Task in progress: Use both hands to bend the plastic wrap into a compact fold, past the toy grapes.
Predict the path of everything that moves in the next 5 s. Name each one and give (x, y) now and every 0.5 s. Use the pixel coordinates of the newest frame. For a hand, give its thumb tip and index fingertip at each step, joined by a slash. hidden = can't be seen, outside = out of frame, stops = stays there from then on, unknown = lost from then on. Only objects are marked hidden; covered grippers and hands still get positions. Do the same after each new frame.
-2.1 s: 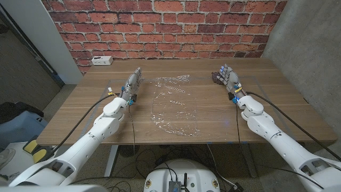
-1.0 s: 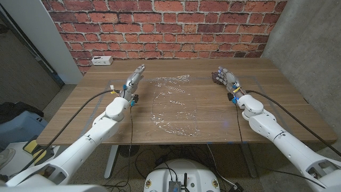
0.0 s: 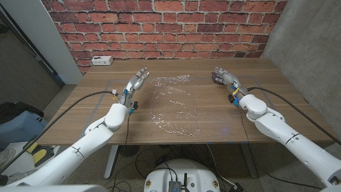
left robot hand: (149, 73)/(147, 68) (150, 76)/(147, 69) (151, 78)/(147, 70) (153, 81)/(148, 73) (153, 85)/(149, 76) (153, 90)/(149, 81) (153, 95)/(149, 86) (153, 101)/(149, 91) (153, 106)/(149, 95) (152, 110)/(149, 101) (152, 114)/(149, 105)
right robot hand: (213, 74)/(216, 69) (213, 75)/(214, 70) (213, 76)/(213, 71) (212, 78)/(212, 73) (211, 80)/(210, 75) (209, 84)/(210, 79) (209, 90)/(210, 83) (210, 95)/(209, 88) (208, 100)/(209, 93) (208, 106)/(208, 98) (207, 110)/(206, 103)

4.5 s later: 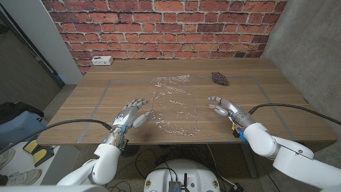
left robot hand: (152, 110)/(149, 101) (152, 114)/(149, 105) (151, 118)/(148, 108) (150, 120)/(149, 109) (150, 122)/(149, 111) (150, 124)/(150, 112) stops
right robot hand: (208, 106)/(208, 98) (207, 110)/(206, 103) (205, 115)/(204, 108) (203, 119)/(202, 112) (203, 123)/(201, 115) (204, 128)/(201, 119) (204, 131)/(200, 121) (203, 134)/(197, 122) (202, 135)/(195, 125) (200, 134)/(195, 129) (197, 130)/(194, 128)

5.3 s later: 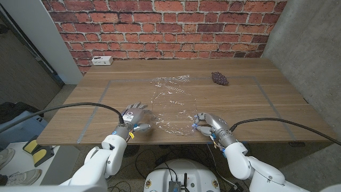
clear plastic wrap: (174, 105) (173, 104) (173, 103) (173, 102) (173, 102) (174, 101) (175, 99) (176, 98) stops
left robot hand: (151, 126)/(152, 114) (151, 126)/(152, 116) (152, 124)/(153, 117) (152, 123)/(152, 118) (151, 122)/(151, 119) (151, 117)/(152, 115) (152, 113)/(152, 111) (154, 111)/(154, 109) (156, 111)/(156, 108) (158, 111)/(158, 109) (156, 108)/(156, 106)
right robot hand: (195, 127)/(193, 125) (194, 121)/(193, 118) (195, 119)/(193, 117) (196, 118)/(194, 115) (196, 116)/(195, 114) (202, 112)/(200, 110) (207, 108)/(205, 106) (213, 106)/(210, 104) (217, 104)/(214, 102) (219, 103)/(217, 101) (217, 99)/(215, 97)

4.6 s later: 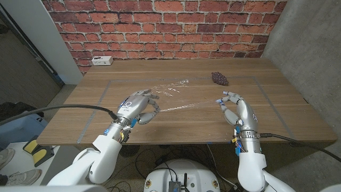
clear plastic wrap: (178, 98) (177, 97) (176, 96) (175, 96) (175, 96) (174, 95) (174, 94) (173, 93) (172, 92) stops
left robot hand: (158, 111)/(158, 109) (155, 108)/(155, 106) (152, 105)/(152, 103) (151, 101)/(151, 100) (150, 98)/(150, 96) (149, 94)/(149, 92) (148, 90)/(149, 88) (148, 87)/(149, 85) (148, 86)/(148, 84) stops
right robot hand: (220, 103)/(217, 101) (216, 98)/(214, 96) (213, 93)/(210, 91) (210, 89)/(208, 87) (209, 86)/(207, 84) (208, 82)/(205, 80) (206, 78)/(204, 76) (205, 75)/(203, 73) (203, 73)/(201, 71) (201, 71)/(199, 69) (199, 69)/(197, 67)

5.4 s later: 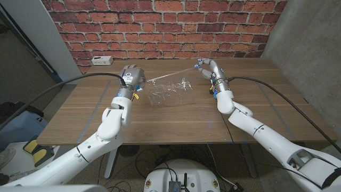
left robot hand: (145, 82)/(145, 80) (144, 80)/(145, 78) (144, 78)/(144, 76) (143, 77)/(144, 75) (143, 78)/(144, 76) (144, 78)/(144, 75) (143, 79)/(144, 73) (142, 80)/(144, 71) (144, 80)/(145, 71) (146, 80)/(146, 72) (149, 80)/(147, 73)
right robot hand: (198, 68)/(195, 66) (196, 67)/(193, 65) (194, 66)/(192, 64) (193, 66)/(191, 64) (191, 67)/(189, 66) (190, 68)/(188, 66) (189, 69)/(187, 66) (189, 69)/(187, 66) (189, 69)/(186, 66) (188, 70)/(185, 67) (187, 70)/(184, 67)

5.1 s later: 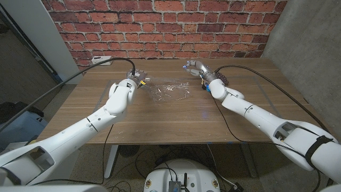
left robot hand: (149, 79)/(147, 74) (148, 80)/(149, 74) (148, 80)/(149, 73) (148, 80)/(149, 73) (148, 80)/(149, 73) (148, 79)/(149, 72) (147, 78)/(149, 70) (146, 77)/(148, 68) (148, 77)/(150, 69) (151, 80)/(152, 73) (154, 84)/(156, 78)
right robot hand: (186, 70)/(183, 67) (180, 77)/(174, 75) (174, 81)/(168, 77) (169, 82)/(163, 78) (167, 83)/(160, 79) (166, 86)/(160, 82) (166, 89)/(160, 85) (167, 90)/(161, 86) (167, 88)/(162, 85) (167, 84)/(161, 80) (168, 79)/(163, 73)

